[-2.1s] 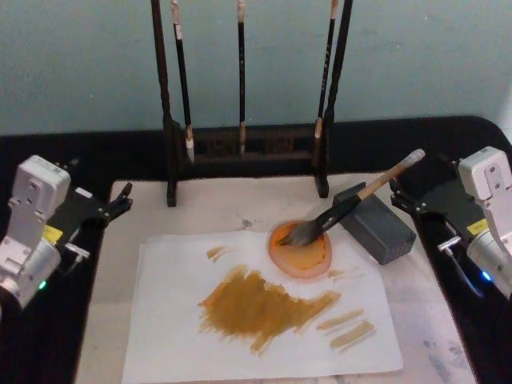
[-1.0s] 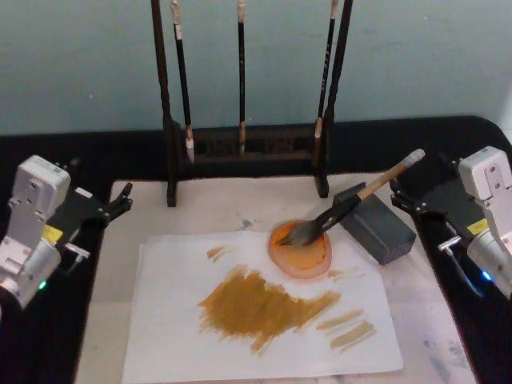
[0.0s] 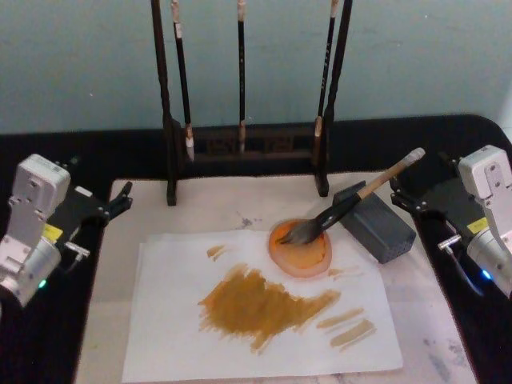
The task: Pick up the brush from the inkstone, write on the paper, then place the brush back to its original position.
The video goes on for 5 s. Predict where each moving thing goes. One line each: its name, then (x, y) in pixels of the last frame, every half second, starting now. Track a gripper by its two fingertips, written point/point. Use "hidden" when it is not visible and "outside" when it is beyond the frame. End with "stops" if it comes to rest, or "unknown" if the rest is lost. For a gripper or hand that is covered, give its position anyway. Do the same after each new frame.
robot's right gripper: (392, 178)/(439, 152) (392, 178)/(439, 152) (392, 179)/(438, 152) (402, 171)/(448, 162) (408, 165)/(441, 179) (399, 160)/(422, 185) (389, 157)/(410, 184) (383, 153)/(403, 180) (380, 152)/(400, 179) (381, 153)/(399, 177) (386, 160)/(394, 171)

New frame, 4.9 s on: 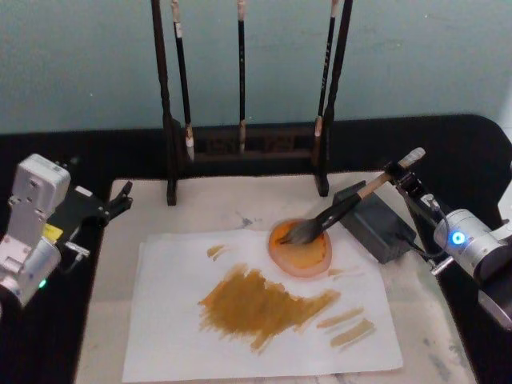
large wooden-handled calligraphy brush: (350, 201) (352, 201) (354, 198) (356, 182) (363, 183) (373, 193) (383, 203) (376, 215) (371, 222) (373, 226) (378, 228)
robot's right gripper: (385, 159)/(395, 172) (389, 164)/(393, 169) (390, 160)/(394, 165) (392, 136)/(395, 141) (396, 119)/(402, 121) (404, 123)/(411, 123) (398, 147)/(407, 144) (380, 166)/(388, 161) (372, 173)/(380, 167) (371, 181)/(380, 175) (375, 183)/(384, 176)

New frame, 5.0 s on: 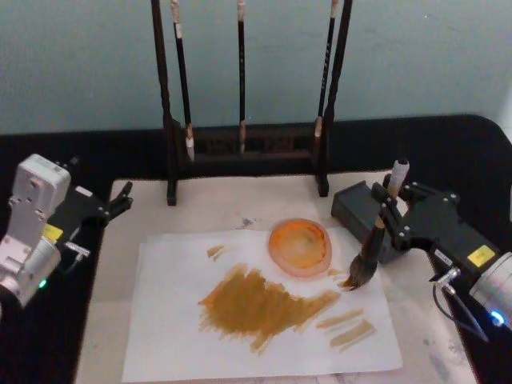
large wooden-handled calligraphy brush: (378, 228) (385, 228) (389, 225) (382, 203) (375, 182) (368, 172) (364, 174) (360, 179) (357, 186) (353, 191) (352, 196)
robot's right gripper: (375, 183)/(384, 176) (380, 184)/(389, 177) (382, 182)/(391, 174) (389, 155)/(399, 148) (391, 128)/(400, 124) (399, 115)/(405, 116) (402, 123)/(405, 127) (397, 136)/(399, 141) (394, 148)/(396, 153) (389, 151)/(392, 155) (388, 152)/(391, 157)

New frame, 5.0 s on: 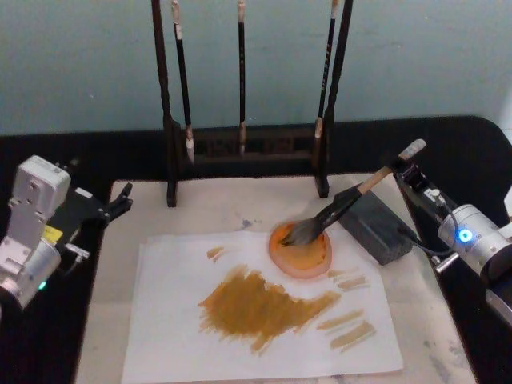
robot's right gripper: (388, 152)/(391, 157) (389, 153)/(392, 158) (389, 156)/(392, 161) (390, 159)/(393, 164) (390, 159)/(393, 164) (385, 152)/(395, 168) (382, 147)/(399, 174) (386, 151)/(404, 178) (399, 166)/(419, 192) (378, 169)/(419, 175) (362, 181)/(411, 164)

